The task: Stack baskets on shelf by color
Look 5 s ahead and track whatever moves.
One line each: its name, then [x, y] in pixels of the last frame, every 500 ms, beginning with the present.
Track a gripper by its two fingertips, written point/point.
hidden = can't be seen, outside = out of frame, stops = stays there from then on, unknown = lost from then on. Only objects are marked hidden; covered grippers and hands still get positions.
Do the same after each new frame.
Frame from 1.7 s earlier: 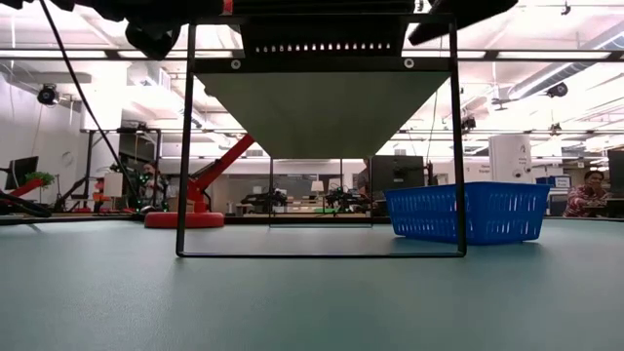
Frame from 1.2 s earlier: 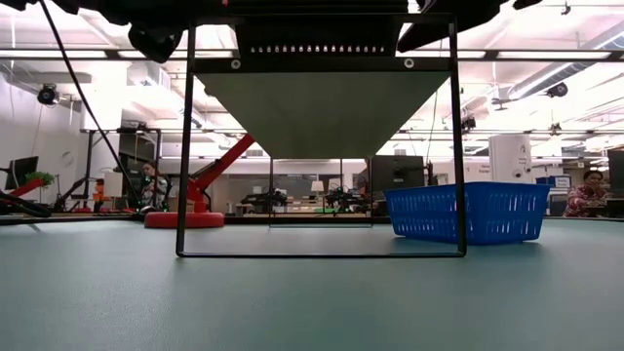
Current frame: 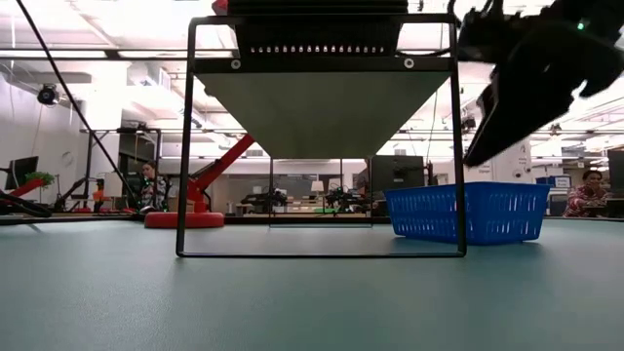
blue plastic basket: [466, 212] [457, 204] [447, 196] [448, 185] [534, 190] [554, 209] [537, 170] [516, 117] [487, 63] hidden hidden
robot's right gripper: [451, 151]/[447, 153] [439, 189]/[440, 188] [445, 182]/[445, 182] [457, 129]/[457, 129] [453, 89]/[453, 89] [508, 99]/[503, 106] [550, 181]/[531, 180] [522, 159]/[522, 159] [438, 36]/[438, 36] outside [311, 21]/[311, 21]

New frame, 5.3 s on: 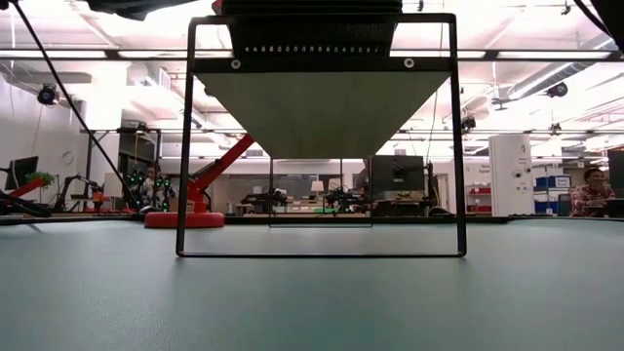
robot's right gripper: [310, 30]/[310, 30] [307, 42]/[307, 44] [341, 27]/[341, 31] [380, 75]/[380, 75] [372, 95]/[372, 95] [364, 88]/[364, 88] [385, 32]/[385, 32] [530, 30]/[530, 30] outside outside outside

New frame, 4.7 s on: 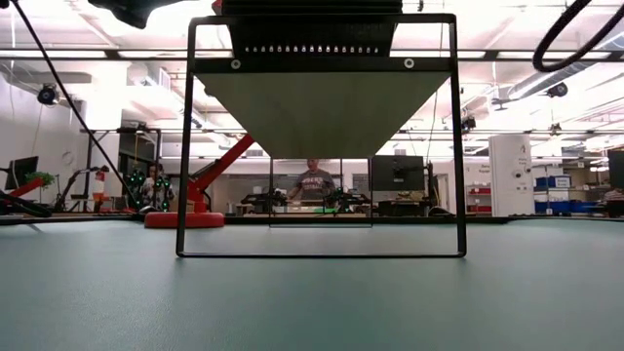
orange plastic basket: hidden [587, 90] [506, 57] [407, 31] hidden hidden hidden hidden hidden hidden hidden
robot's right gripper: outside outside [483, 44]/[483, 44] [369, 14]/[369, 14] [324, 44]/[324, 44] [316, 62]/[316, 62] [310, 72]/[311, 73] [300, 68]/[301, 68] [302, 83]/[303, 83] [303, 80]/[305, 79] [307, 69]/[307, 69]

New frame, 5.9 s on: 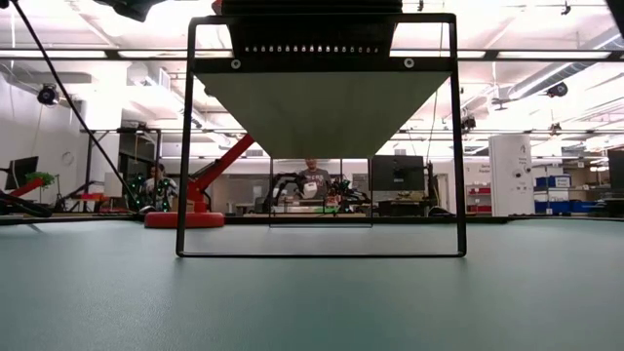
robot's left gripper: outside outside outside [187, 20]/[187, 20] [157, 56]/[157, 56] [149, 77]/[149, 77] [151, 66]/[151, 66] [152, 68]/[152, 68] [152, 71]/[152, 71] [153, 73]/[153, 73] [154, 79]/[154, 79]
robot's right gripper: [331, 71]/[331, 71] [368, 48]/[366, 48] [394, 31]/[394, 31] [413, 48]/[412, 48] [440, 43]/[439, 43] [462, 44]/[462, 44] [458, 69]/[457, 69] stops

